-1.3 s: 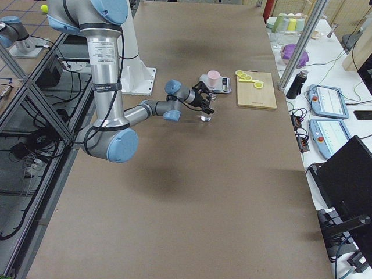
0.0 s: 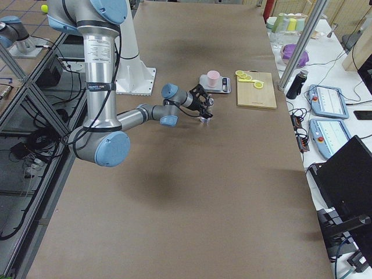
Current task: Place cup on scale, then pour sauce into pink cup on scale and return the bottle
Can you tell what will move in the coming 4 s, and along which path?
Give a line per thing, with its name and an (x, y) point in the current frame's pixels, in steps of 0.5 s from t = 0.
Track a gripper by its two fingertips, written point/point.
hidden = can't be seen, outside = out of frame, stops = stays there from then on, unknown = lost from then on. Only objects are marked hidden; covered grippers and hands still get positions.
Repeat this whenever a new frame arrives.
robot's left gripper: outside/(220, 3) outside/(220, 3) outside/(219, 3) outside/(219, 3) outside/(219, 4) outside/(218, 1) outside outside outside
robot's right gripper: (205, 106)/(211, 116) (204, 105)/(209, 115) (202, 104)/(207, 115) (197, 109)/(202, 119) (193, 117)/(198, 127) (199, 125)/(205, 138) (209, 146)/(214, 161) (230, 155)/(232, 173) (246, 150)/(252, 168)

